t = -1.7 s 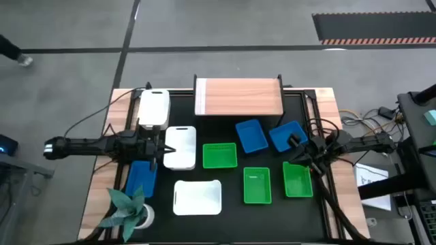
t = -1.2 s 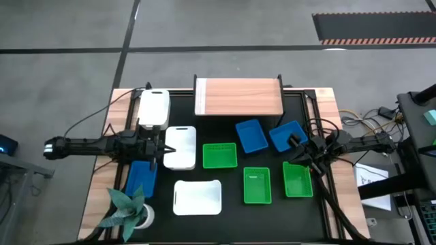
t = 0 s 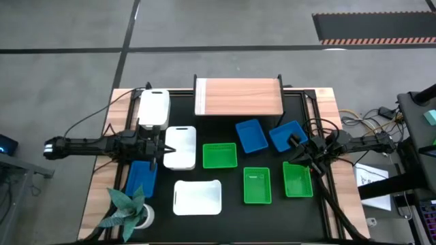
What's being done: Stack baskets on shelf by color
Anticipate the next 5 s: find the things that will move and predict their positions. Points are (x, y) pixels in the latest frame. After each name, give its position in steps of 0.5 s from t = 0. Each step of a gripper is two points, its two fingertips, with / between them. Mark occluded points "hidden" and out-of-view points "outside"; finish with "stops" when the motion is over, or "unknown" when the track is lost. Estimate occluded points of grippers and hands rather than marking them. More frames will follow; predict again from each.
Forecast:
left gripper: (176, 150)/(176, 151) (176, 150)/(176, 151) (176, 150)/(176, 151) (176, 150)/(176, 151) (176, 150)/(176, 151) (176, 149)/(176, 150) (174, 145)/(174, 146) (170, 139)/(170, 140) (158, 133)/(158, 134) (151, 132)/(151, 133) (148, 133)/(148, 134)
right gripper: (288, 161)/(289, 163) (288, 162)/(289, 163) (288, 162)/(289, 163) (288, 162)/(289, 163) (288, 161)/(289, 163) (288, 158)/(289, 159) (286, 143)/(286, 144) (284, 127)/(284, 128) (289, 122)/(289, 123) (280, 126)/(280, 128) (260, 135)/(260, 138)

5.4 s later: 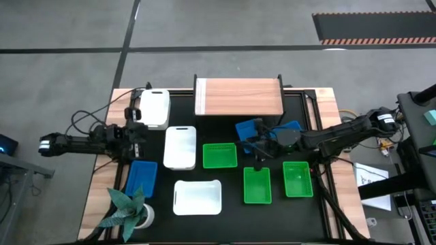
right gripper: (244, 141)/(244, 145) (237, 143)/(238, 151) (221, 143)/(219, 154) (207, 148)/(207, 159) (196, 154)/(199, 167) (190, 156)/(194, 168) (189, 155)/(194, 166) (188, 154)/(195, 164) (189, 154)/(195, 161) (193, 153)/(195, 155) (191, 152)/(193, 154)

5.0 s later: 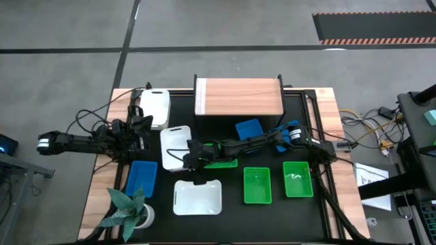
white basket: (177, 148) (179, 155) (189, 143) (204, 117) (217, 95) stops
right gripper: (191, 152)/(193, 154) (193, 157)/(195, 159) (205, 144)/(206, 146) (221, 121)/(222, 123) (232, 103)/(233, 105) (232, 102)/(234, 106) (231, 101)/(234, 107) (229, 99)/(231, 106) (233, 96)/(233, 102) (240, 94)/(241, 101) (238, 94)/(239, 101)

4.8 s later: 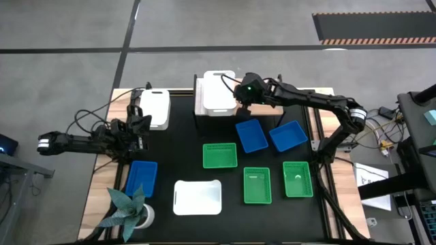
blue basket: (141, 179) (141, 179) (141, 179) (141, 179) (141, 179) (141, 179) (141, 179) (141, 179) (141, 179) (140, 180) (152, 172)
left gripper: (151, 136)/(151, 137) (151, 136)/(151, 137) (152, 135)/(152, 137) (161, 131)/(160, 136) (182, 129)/(177, 140) (195, 147)/(187, 158) (168, 166)/(156, 177) (158, 168)/(145, 175) (149, 166)/(144, 169) (148, 167)/(147, 169) (156, 165)/(154, 167)
right gripper: (236, 95)/(237, 102) (240, 93)/(241, 100) (252, 123)/(253, 131) (260, 144)/(260, 152) stops

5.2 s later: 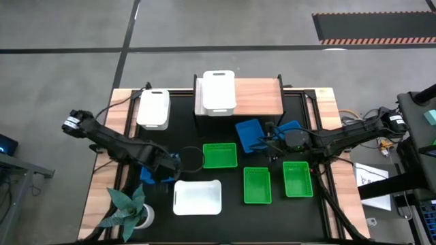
blue basket: (160, 167) (195, 152) (208, 152) (208, 151) (214, 149) (229, 142) (250, 127) (258, 105) (255, 92) (250, 91) (245, 91)
left gripper: (160, 163)/(159, 165) (188, 154)/(187, 156) (201, 156)/(200, 158) (203, 155)/(201, 158) (208, 154)/(203, 163) (208, 154)/(200, 171) (206, 152)/(201, 167) (202, 142)/(202, 155) (194, 133)/(196, 145) stops
right gripper: (260, 142)/(261, 150) (242, 141)/(244, 151) (218, 141)/(222, 154) (216, 146)/(221, 154) (223, 146)/(225, 148) (238, 141)/(239, 143) (259, 130)/(260, 132) (267, 110)/(268, 112) (264, 98)/(265, 99) (260, 96)/(261, 98) (255, 95)/(256, 97)

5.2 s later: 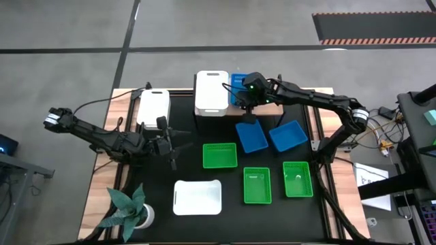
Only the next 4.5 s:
right gripper: (253, 95)/(255, 96) (252, 95)/(255, 97) (249, 94)/(256, 98) (247, 95)/(255, 101) (244, 120)/(248, 130) (229, 151)/(235, 161) (219, 172)/(226, 182) (217, 179)/(225, 188) (216, 186)/(224, 193) (217, 191)/(222, 195)

